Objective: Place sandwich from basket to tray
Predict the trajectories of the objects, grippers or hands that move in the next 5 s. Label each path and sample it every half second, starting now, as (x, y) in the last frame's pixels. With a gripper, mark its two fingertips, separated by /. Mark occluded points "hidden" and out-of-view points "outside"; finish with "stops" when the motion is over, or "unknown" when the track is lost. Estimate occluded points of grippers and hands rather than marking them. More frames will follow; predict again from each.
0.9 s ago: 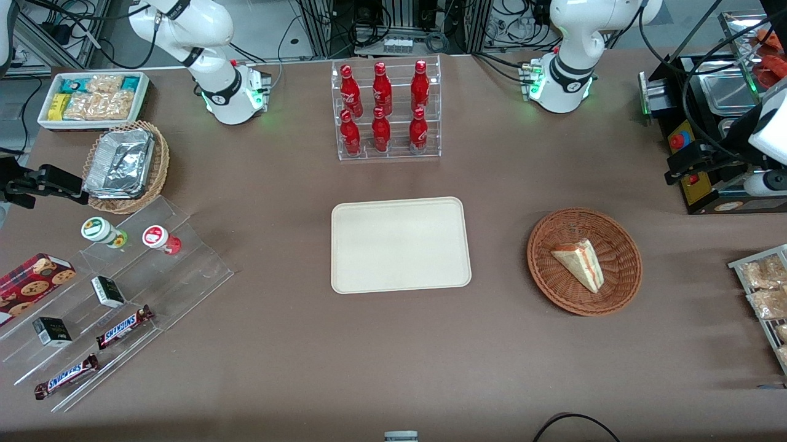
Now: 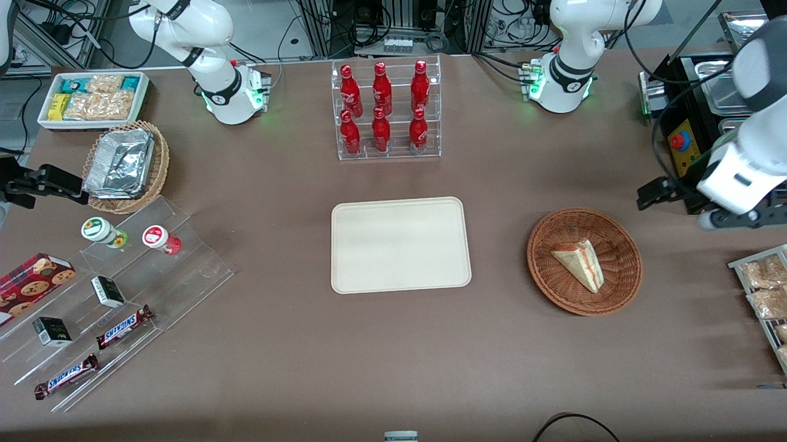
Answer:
triangular sandwich: (580, 264) (580, 264) (580, 264) (580, 264) (581, 265) (583, 267) (571, 267) (516, 258) (457, 255) (414, 251) (401, 247)
gripper: (641, 205)/(687, 202) (615, 229)/(652, 219) (588, 254)/(618, 238) (575, 257)/(603, 241) (571, 256)/(598, 240) (575, 254)/(589, 246) (582, 252)/(588, 249) (530, 234)/(536, 233) (446, 233)/(452, 232) (408, 231)/(413, 231) (399, 230)/(404, 230)

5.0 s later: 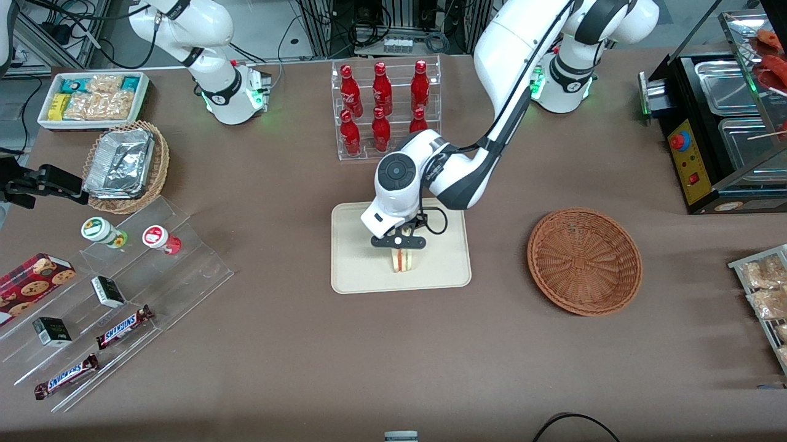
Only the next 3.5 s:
gripper: (399, 229)/(404, 230) (391, 229)/(410, 230) (394, 224)/(430, 220) (456, 214)/(497, 204) (545, 206)/(589, 195) (614, 193)/(661, 186) (659, 186)/(708, 182) (663, 184)/(714, 183)

